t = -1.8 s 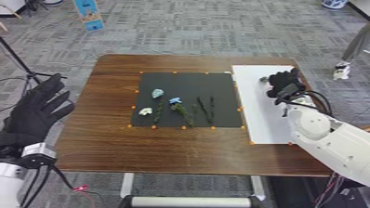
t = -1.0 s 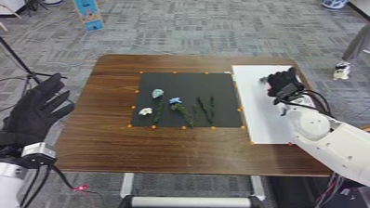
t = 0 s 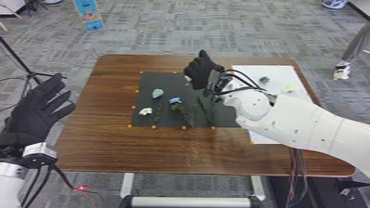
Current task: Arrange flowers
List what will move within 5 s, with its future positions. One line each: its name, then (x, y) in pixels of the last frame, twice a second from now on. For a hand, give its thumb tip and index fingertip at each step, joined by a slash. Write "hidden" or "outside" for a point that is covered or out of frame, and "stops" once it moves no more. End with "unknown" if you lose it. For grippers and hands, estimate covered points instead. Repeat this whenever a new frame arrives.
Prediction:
pink flower head: (190, 79) (188, 93) (187, 101) stops
right hand: (193, 84)/(187, 75) (190, 97)/(183, 89) (190, 104)/(182, 95) (191, 105)/(182, 96) (198, 96)/(191, 84) (209, 81)/(205, 65) (228, 79)/(227, 62) (253, 85)/(253, 68) (277, 92)/(280, 75) (284, 93)/(287, 77) (281, 92)/(282, 78)

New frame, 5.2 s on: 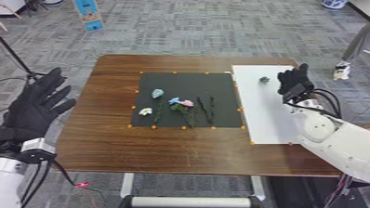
large cream flower head: hidden hidden (204, 71) (206, 85) (207, 91) stops
right hand: (280, 92)/(280, 78) (239, 82)/(236, 69) (206, 77)/(201, 64) (207, 89)/(200, 78) (208, 96)/(200, 85) (207, 99)/(200, 87) (220, 96)/(214, 82) (241, 90)/(239, 74) (259, 87)/(260, 69) (264, 87)/(265, 70) (262, 87)/(261, 72)

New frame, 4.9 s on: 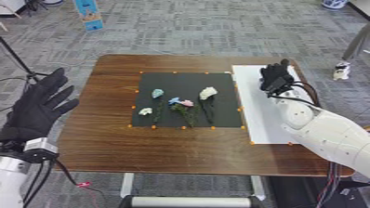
right hand: (262, 88)/(262, 72) (261, 86)/(260, 72) (261, 86)/(258, 72) (255, 86)/(252, 70) (254, 87)/(252, 69) (263, 89)/(261, 73) (267, 91)/(266, 77) (265, 92)/(263, 80) (237, 94)/(233, 82) (226, 101)/(220, 91) (223, 107)/(216, 96)

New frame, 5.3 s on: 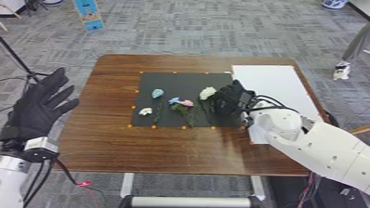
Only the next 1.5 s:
right hand: (221, 110)/(214, 99) (226, 105)/(219, 84) (246, 85)/(244, 66) (286, 81)/(287, 68)

